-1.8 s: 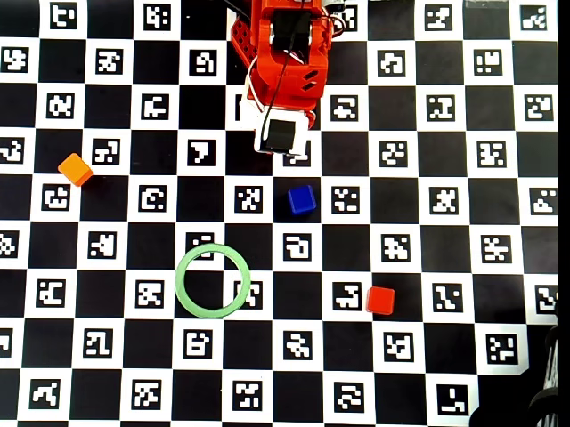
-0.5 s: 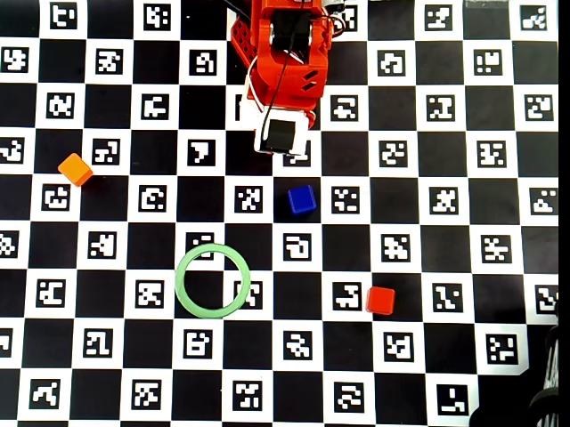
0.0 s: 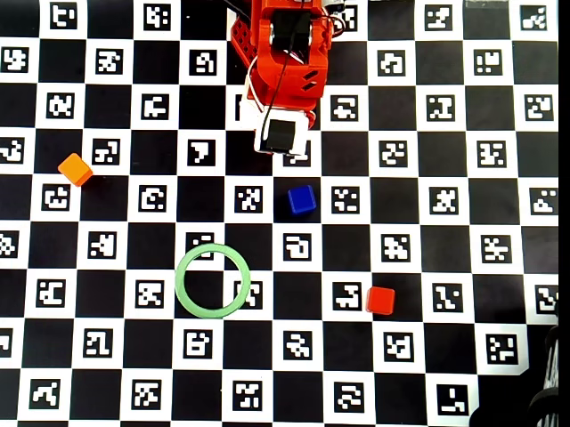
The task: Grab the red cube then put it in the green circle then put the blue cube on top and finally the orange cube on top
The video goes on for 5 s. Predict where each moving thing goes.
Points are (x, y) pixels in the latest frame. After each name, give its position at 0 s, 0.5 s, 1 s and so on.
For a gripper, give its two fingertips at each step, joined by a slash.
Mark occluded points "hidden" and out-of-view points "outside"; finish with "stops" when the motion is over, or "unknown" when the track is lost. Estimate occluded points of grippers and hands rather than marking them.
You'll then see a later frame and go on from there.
red robot gripper: (290, 112)/(283, 110) (290, 112)/(283, 110) (291, 112)/(284, 110) (292, 115)/(285, 112) (311, 110)/(304, 106) (362, 153)/(353, 142) (402, 231)/(393, 201) (391, 299)/(393, 250) (383, 325)/(388, 273) (382, 335)/(386, 282) (379, 342)/(385, 287)

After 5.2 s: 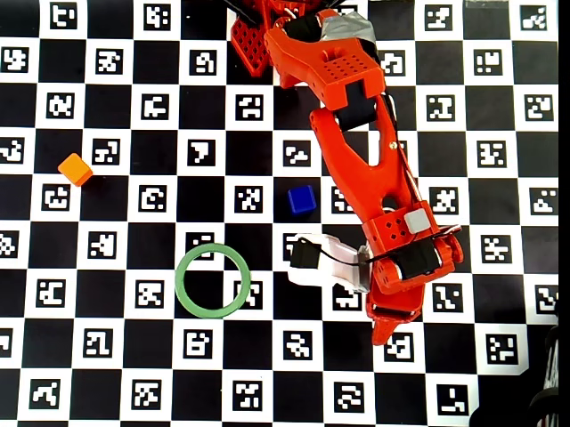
red robot gripper: (378, 344)/(384, 288) (377, 343)/(382, 288) (379, 327)/(382, 283) (382, 311)/(382, 278) (359, 291)/(356, 264) (283, 285)/(281, 256) (233, 279)/(234, 251) (217, 284)/(220, 258) (211, 289)/(214, 264) stops

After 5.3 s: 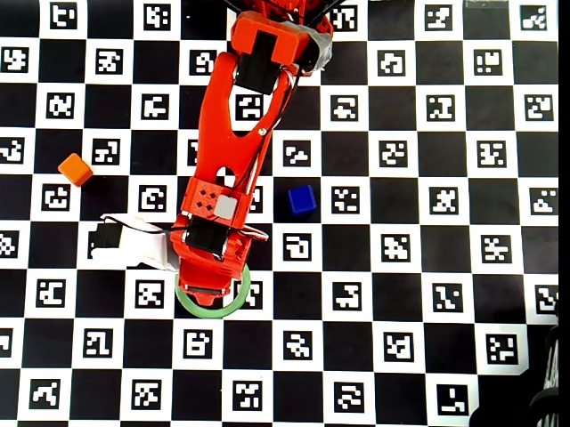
red robot gripper: (208, 292)/(212, 267) (200, 325)/(212, 267) (202, 327)/(213, 267) (219, 308)/(231, 243) (236, 289)/(248, 220) (253, 270)/(266, 197) (299, 253)/(299, 186) (315, 246)/(310, 182) (312, 251)/(305, 185) stops

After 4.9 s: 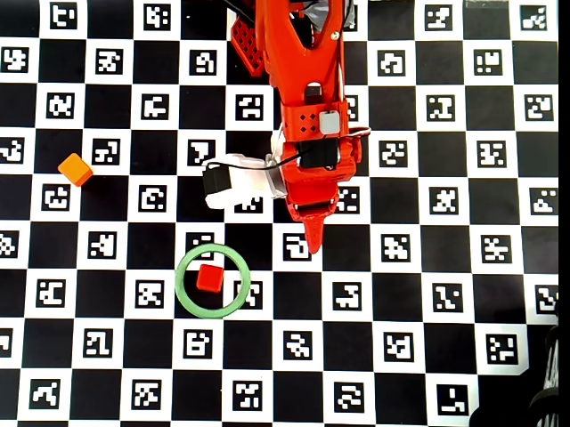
red robot gripper: (313, 253)/(305, 187) (310, 239)/(304, 187) (307, 225)/(303, 187) (301, 217)/(298, 191) (280, 236)/(280, 210) (260, 254)/(261, 228) (236, 272)/(240, 247) (208, 290)/(213, 264) (204, 297)/(210, 271) (200, 292)/(206, 267) (199, 291)/(205, 266)

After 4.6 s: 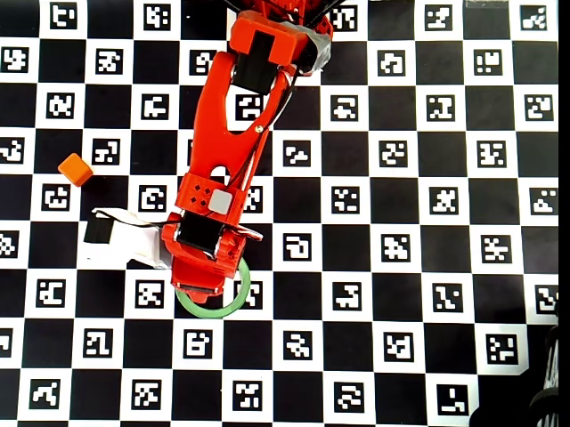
red robot gripper: (199, 291)/(205, 266) (199, 291)/(205, 266) (199, 300)/(207, 265) (200, 309)/(210, 263) (197, 316)/(209, 260) (178, 312)/(196, 245) (160, 308)/(182, 231) (87, 261)/(123, 194) (29, 218)/(79, 162) (19, 200)/(75, 150) (26, 198)/(81, 154)

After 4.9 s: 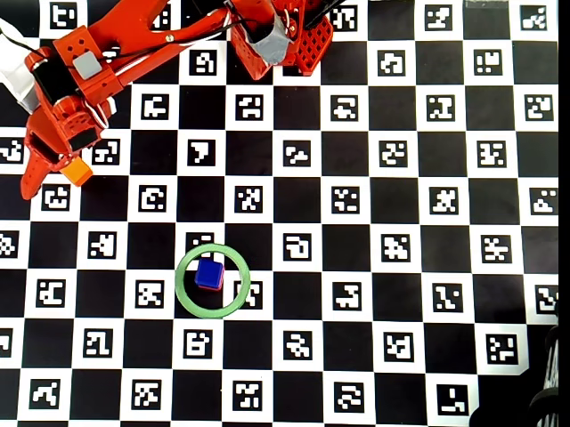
orange cube: (76, 169) (76, 169) (76, 169) (76, 169) (77, 169) (83, 171) (95, 193) (107, 214) hidden hidden hidden
red robot gripper: (26, 197)/(80, 153) (29, 201)/(83, 156) (32, 204)/(85, 159) (39, 202)/(87, 161) (61, 185)/(88, 160) (74, 181)/(91, 163) (86, 203)/(103, 184) (98, 225)/(115, 204) (136, 246)/(149, 223) (180, 268)/(188, 241) (213, 287)/(218, 258)

